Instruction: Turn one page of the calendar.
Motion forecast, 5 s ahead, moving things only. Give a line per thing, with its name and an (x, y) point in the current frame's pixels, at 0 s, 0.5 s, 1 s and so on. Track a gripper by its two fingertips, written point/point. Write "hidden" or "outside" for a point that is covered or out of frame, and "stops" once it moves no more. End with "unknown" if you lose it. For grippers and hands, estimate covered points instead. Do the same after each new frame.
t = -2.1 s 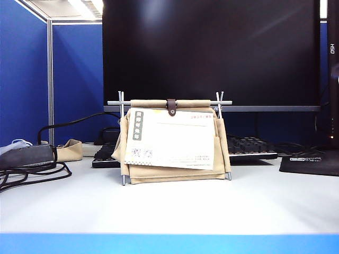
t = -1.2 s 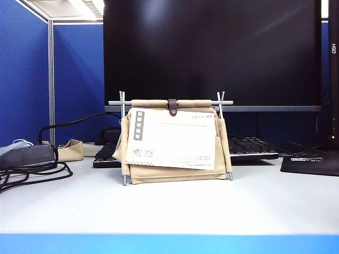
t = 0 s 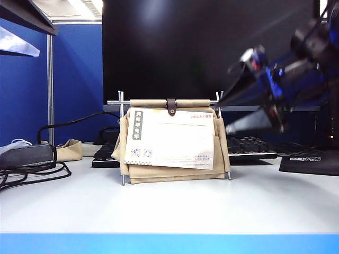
white May calendar page: (171, 139) (171, 138) (171, 137) (170, 137) (168, 138) (167, 137) (163, 136) (151, 136) (150, 128) (148, 110) (145, 92)
beige fabric tent-shaped calendar stand: (173, 140) (173, 140) (173, 140) (173, 139) (173, 139) (173, 140) (169, 140) (156, 140) stops
robot's left gripper: (41, 42)/(58, 21) (41, 43)/(58, 22) (41, 43)/(58, 22) (39, 44)/(57, 24) (39, 44)/(57, 24) (39, 44)/(57, 24) (39, 44)/(57, 24) (39, 42)/(57, 22) (36, 44)/(55, 25) (34, 45)/(54, 27) (34, 45)/(53, 27)
robot's right gripper: (212, 103)/(223, 127) (208, 116)/(218, 138) (205, 129)/(216, 149) (202, 136)/(213, 156) (194, 136)/(204, 157) (194, 134)/(201, 153) (184, 146)/(191, 167) (180, 152)/(184, 166) (181, 157)/(181, 157) (180, 117)/(180, 117) (180, 86)/(180, 87)

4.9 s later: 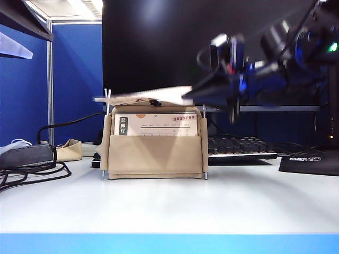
white May calendar page: (146, 96) (155, 88) (168, 83) (181, 78) (183, 87) (189, 118) (190, 123) stops
beige fabric tent-shaped calendar stand: (154, 138) (163, 139) (174, 139) (185, 139) (199, 140) stops
robot's left gripper: (34, 45)/(53, 27) (34, 45)/(53, 27) (35, 44)/(54, 26) (36, 44)/(55, 26) (37, 45)/(56, 26) (38, 47)/(56, 27) (40, 32)/(41, 31) outside outside outside outside
robot's right gripper: (180, 95)/(180, 95) (178, 51)/(178, 52) (182, 41)/(182, 42) (192, 53)/(192, 54) (201, 66)/(204, 70) (208, 67)/(215, 77) (213, 44)/(220, 50) outside (337, 48)/outside outside outside

